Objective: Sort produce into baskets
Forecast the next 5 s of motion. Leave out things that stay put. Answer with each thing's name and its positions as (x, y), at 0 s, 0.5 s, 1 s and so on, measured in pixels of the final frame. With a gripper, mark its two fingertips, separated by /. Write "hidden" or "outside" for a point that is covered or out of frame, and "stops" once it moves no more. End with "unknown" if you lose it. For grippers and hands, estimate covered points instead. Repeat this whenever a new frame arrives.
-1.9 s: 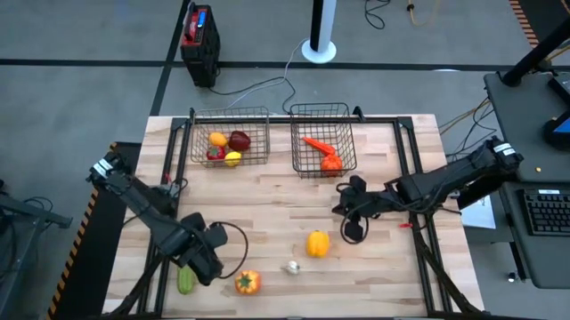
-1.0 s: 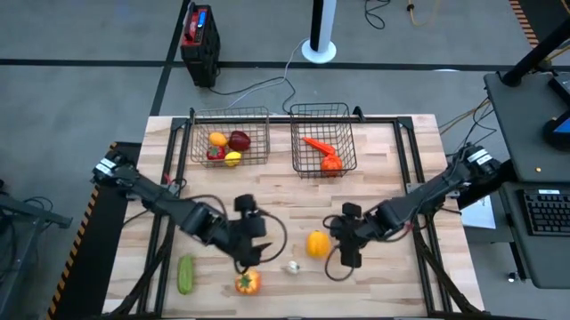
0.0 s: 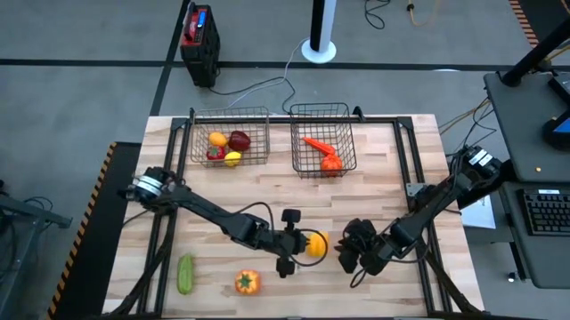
robot's right gripper: (336, 248)/(339, 243) (330, 249)/(337, 240) (327, 245)/(336, 238) (325, 248)/(334, 241) (322, 246)/(330, 237) (326, 252)/(332, 237) (329, 252)/(328, 230) (329, 248)/(331, 227) (326, 244)/(329, 221) (325, 251)/(326, 228) (323, 245)/(324, 223)

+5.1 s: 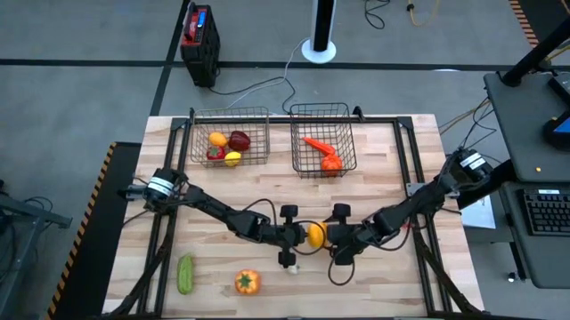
yellow bell pepper: (317, 235) (318, 235) (317, 235) (322, 219) (328, 200) (328, 175) (321, 145) (321, 129) stops
robot's left gripper: (307, 235)/(307, 235) (309, 238)/(309, 238) (307, 235)/(307, 235) (302, 225)/(302, 225) (280, 191)/(280, 191) (270, 185)/(270, 185) (271, 188)/(271, 188) stops
robot's right gripper: (323, 245)/(323, 223) (322, 247)/(320, 225) (321, 245)/(320, 226) (322, 241)/(322, 221) (323, 212)/(329, 195) (330, 193)/(338, 182) (309, 145)/(323, 130) (321, 129)/(336, 120) (320, 129)/(336, 119) (318, 128)/(335, 118) (315, 125)/(332, 116)

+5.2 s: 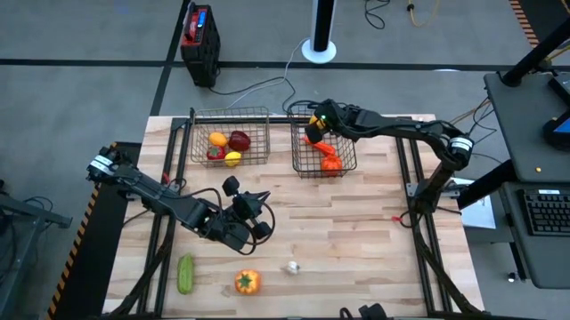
yellow bell pepper: (318, 124) (318, 124) (308, 122) (303, 130) (310, 126) (312, 123) (310, 121) (307, 122) (308, 127) (308, 130) (311, 144)
robot's left gripper: (270, 192)/(270, 192) (270, 193)/(270, 193) (270, 193)/(270, 193) (269, 193)/(269, 193) (269, 193)/(269, 193) (295, 225)/(295, 225) (312, 212)/(312, 212) (329, 167)/(329, 167) (327, 153)/(327, 153) stops
robot's right gripper: (314, 125)/(331, 117) (314, 126)/(331, 116) (303, 123)/(319, 114) (297, 137)/(310, 127) (309, 128)/(325, 119) (301, 132)/(315, 122) (305, 130)/(320, 119) (304, 129)/(319, 117) (304, 137)/(319, 124) stops

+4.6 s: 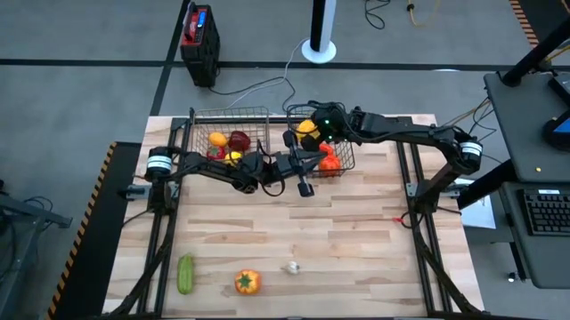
yellow bell pepper: (308, 131) (312, 148) stops
robot's left gripper: (327, 154)/(327, 154) (329, 157)/(329, 157) (280, 169)/(280, 169) (255, 225)/(255, 225) (257, 250)/(257, 250) (241, 237)/(241, 237) (237, 238)/(237, 238) (232, 240)/(232, 240) (234, 242)/(234, 242) (237, 237)/(237, 237) (244, 230)/(244, 230)
robot's right gripper: (302, 138)/(317, 125) (305, 133)/(321, 119) (332, 141)/(347, 127) (336, 217)/(337, 194) (333, 273)/(322, 250) (314, 284)/(306, 261) (302, 273)/(300, 248) (293, 278)/(292, 254) (292, 270)/(292, 261) (297, 261)/(296, 252) (317, 168)/(320, 159)

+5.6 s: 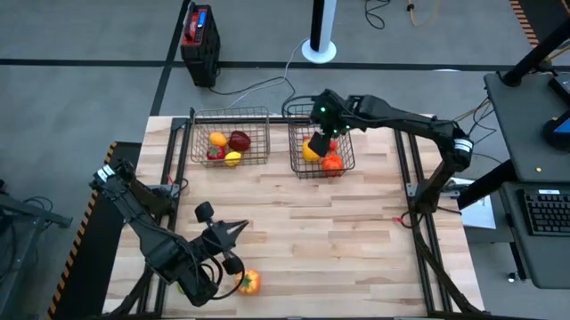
green cucumber: (185, 275) hidden (185, 275) hidden hidden (185, 275) (186, 278) (186, 281) (201, 264) (238, 214) (275, 165)
robot's left gripper: (248, 222)/(248, 222) (254, 235)/(254, 235) (242, 261)/(242, 261) (198, 262)/(198, 262) (179, 266)/(190, 268) (177, 260)/(192, 262) (181, 263)/(195, 265) (181, 262)/(194, 264) (187, 266)/(192, 267) (235, 235)/(239, 239) (276, 157)/(280, 160)
robot's right gripper: (314, 139)/(320, 129) (316, 161)/(321, 148) (320, 193)/(322, 179) (320, 198)/(321, 184) (319, 198)/(320, 184) (319, 198)/(320, 184) (319, 198)/(320, 184) (320, 198)/(321, 185) (320, 198)/(321, 185) (328, 198)/(329, 184) (336, 199)/(336, 185)

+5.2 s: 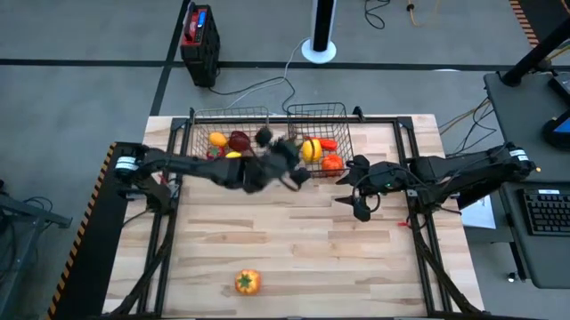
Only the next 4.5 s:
green cucumber: (290, 145) (307, 135) (318, 136) stops
robot's left gripper: (296, 139)/(300, 143) (313, 121)/(317, 124) (312, 122)/(322, 134) (287, 172)/(294, 185) (261, 254)/(266, 270) (238, 277)/(243, 292) (226, 290)/(231, 306) (231, 285)/(240, 301) (236, 278)/(247, 303) (235, 279)/(246, 304)
robot's right gripper: (335, 199)/(336, 184) (335, 199)/(336, 185) (336, 201)/(337, 187) (336, 205)/(336, 192) (329, 228)/(329, 215) (318, 249)/(318, 235) (301, 273)/(300, 257) (291, 278)/(290, 262) (284, 283)/(283, 266) (280, 283)/(279, 268)

